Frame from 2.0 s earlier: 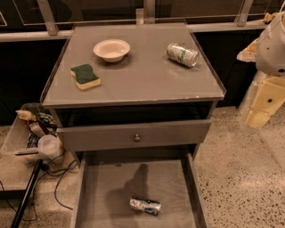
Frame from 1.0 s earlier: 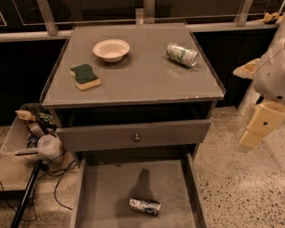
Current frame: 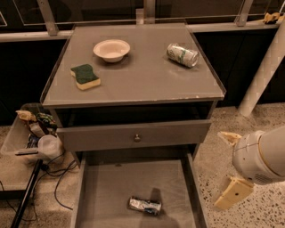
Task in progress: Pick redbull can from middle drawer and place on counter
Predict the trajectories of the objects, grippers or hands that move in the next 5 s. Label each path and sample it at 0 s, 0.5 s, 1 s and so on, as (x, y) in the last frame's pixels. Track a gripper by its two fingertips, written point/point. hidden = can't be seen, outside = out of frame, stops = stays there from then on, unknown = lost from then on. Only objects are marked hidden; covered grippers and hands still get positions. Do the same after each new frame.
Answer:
robot gripper: (218, 134)/(215, 207) (212, 142)/(204, 214) (203, 159)/(190, 226) (198, 173)/(183, 226) (189, 174)/(171, 226) (185, 169)/(168, 223) (184, 167)/(167, 222) (179, 170)/(162, 223) (173, 175)/(158, 225) (168, 183)/(155, 226) (162, 190)/(151, 226)

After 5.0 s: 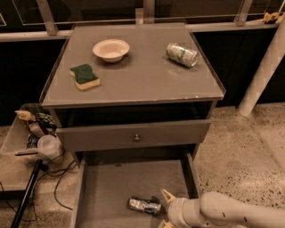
robot gripper: (162, 190)/(151, 226) (158, 183)/(147, 226) (157, 175)/(145, 222) (156, 172)/(144, 218) (155, 173)/(143, 219) (154, 179)/(144, 224) (154, 186)/(145, 226) (149, 194)/(144, 221) (147, 200)/(143, 214) stops

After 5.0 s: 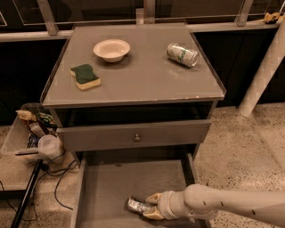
crushed Red Bull can: (143, 207) (145, 199) (148, 190) (155, 177) (161, 160) (168, 151) (174, 141) (175, 132) (176, 113) (171, 99) (166, 85)
robot gripper: (146, 199)/(143, 213) (148, 192)/(145, 206) (151, 184)/(150, 198) (159, 171)/(157, 184) (167, 155)/(164, 169) (172, 144)/(170, 159) (178, 134)/(175, 149) (179, 125)/(176, 141) (182, 104)/(179, 123) (177, 90)/(174, 109) (172, 76)/(170, 95)

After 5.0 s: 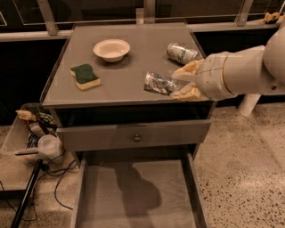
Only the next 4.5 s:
crushed Red Bull can: (166, 85) (157, 76) (153, 68) (151, 64) (148, 64) (149, 68) (149, 72) (150, 72) (150, 73) (151, 74)
robot gripper: (172, 76)/(170, 95) (162, 66)/(161, 84) (158, 59)/(157, 76) (155, 55)/(154, 71) (151, 54)/(151, 70) (152, 58)/(152, 73) (152, 62)/(152, 77) (153, 62)/(153, 77) (153, 61)/(153, 79) (153, 60)/(153, 82)

